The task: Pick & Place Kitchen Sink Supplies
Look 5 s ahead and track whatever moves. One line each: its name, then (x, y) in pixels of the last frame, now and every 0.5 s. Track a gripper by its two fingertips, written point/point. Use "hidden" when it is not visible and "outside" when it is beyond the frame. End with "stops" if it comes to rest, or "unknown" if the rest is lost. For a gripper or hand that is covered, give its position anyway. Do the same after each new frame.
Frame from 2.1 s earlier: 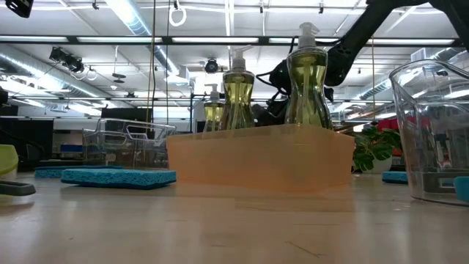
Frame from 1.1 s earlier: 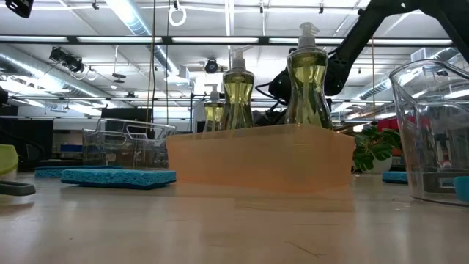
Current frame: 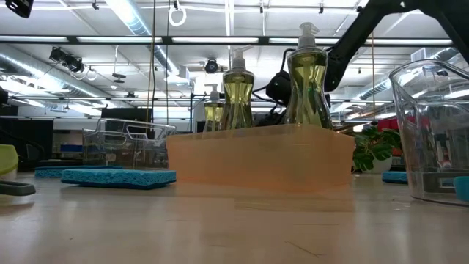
robot's right gripper: (260, 165)/(261, 165) (254, 154)/(259, 157) (246, 153)/(262, 163) (248, 163)/(262, 171) (255, 167)/(256, 168) (258, 163)/(259, 163) (261, 146)/(261, 146) (261, 138)/(262, 139) (260, 148)/(267, 146) (262, 159)/(264, 154) (258, 169)/(260, 162)

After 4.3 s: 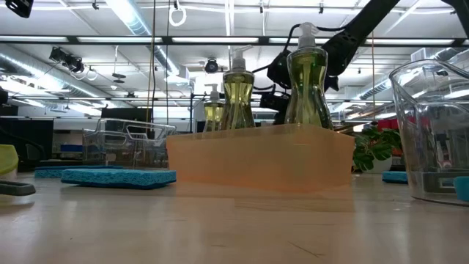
blue sponge: hidden hidden hidden hidden hidden (281, 118) hidden (339, 79) (358, 79) (402, 55) (446, 39)
robot's right gripper: (263, 156)/(266, 152) (259, 167)/(261, 160) (262, 174)/(263, 169) (265, 171)/(265, 171) (269, 154)/(269, 154) (288, 118)/(288, 118) (316, 98)/(316, 98) (341, 81)/(341, 81) (376, 68)/(376, 68) (435, 44)/(435, 44) outside

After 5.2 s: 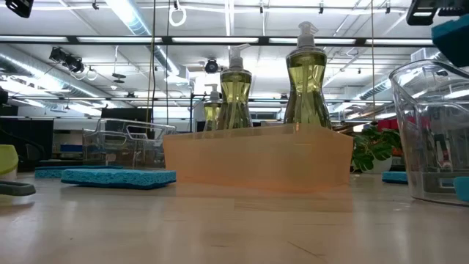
blue sponge: (462, 39) hidden hidden hidden (279, 1) (261, 1) (254, 3) (254, 1) (252, 0) hidden hidden

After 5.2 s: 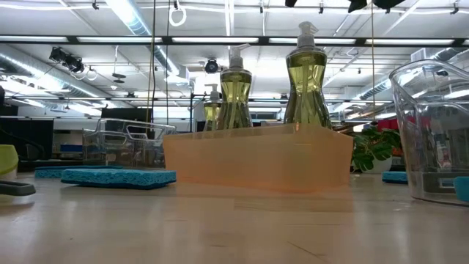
robot's left gripper: outside outside outside outside outside outside outside outside (180, 35)/(181, 34) (149, 73)/(149, 72) (130, 83)/(131, 83)

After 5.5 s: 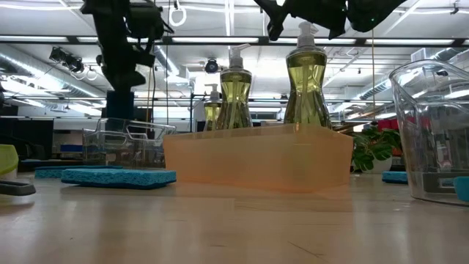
blue sponge: (119, 113) (116, 121) (117, 122) (120, 138) (123, 153) (125, 165) stops
robot's left gripper: (127, 102)/(127, 102) (125, 110)/(125, 112) (125, 109)/(126, 113) (124, 107)/(127, 116) (130, 108)/(133, 115) (177, 59)/(182, 58) (190, 40)/(195, 34) (203, 48)/(208, 41) (209, 42)/(213, 34) stops
robot's right gripper: outside outside outside outside outside outside/(255, 2) (281, 7)/(274, 23) (315, 4)/(308, 21) (391, 44)/(381, 61) (405, 61)/(398, 75) (409, 108)/(408, 119)

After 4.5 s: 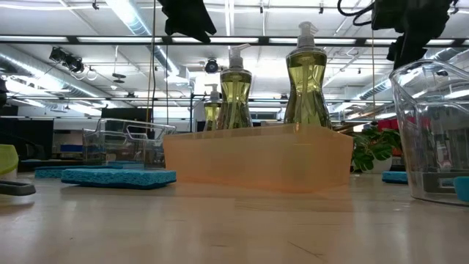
blue sponge: (407, 177) (407, 177) (407, 177) (408, 177) (409, 177) (408, 176) (397, 169) (381, 138) (364, 101) (336, 38) (308, 22)
robot's left gripper: (209, 41)/(214, 33) (209, 41)/(214, 33) (209, 41)/(214, 33) (209, 41)/(214, 33) (209, 41)/(214, 33) (209, 41)/(214, 33) (210, 41)/(214, 32) (213, 38)/(217, 29) (219, 30)/(225, 21) outside outside
robot's right gripper: (405, 61)/(398, 75) (409, 108)/(408, 119) (391, 142)/(393, 149) (406, 161)/(410, 167) (415, 176)/(420, 182) (413, 179)/(414, 180) (400, 174)/(400, 174) (382, 154)/(382, 154) (357, 98)/(357, 98) (335, 34)/(335, 34) outside

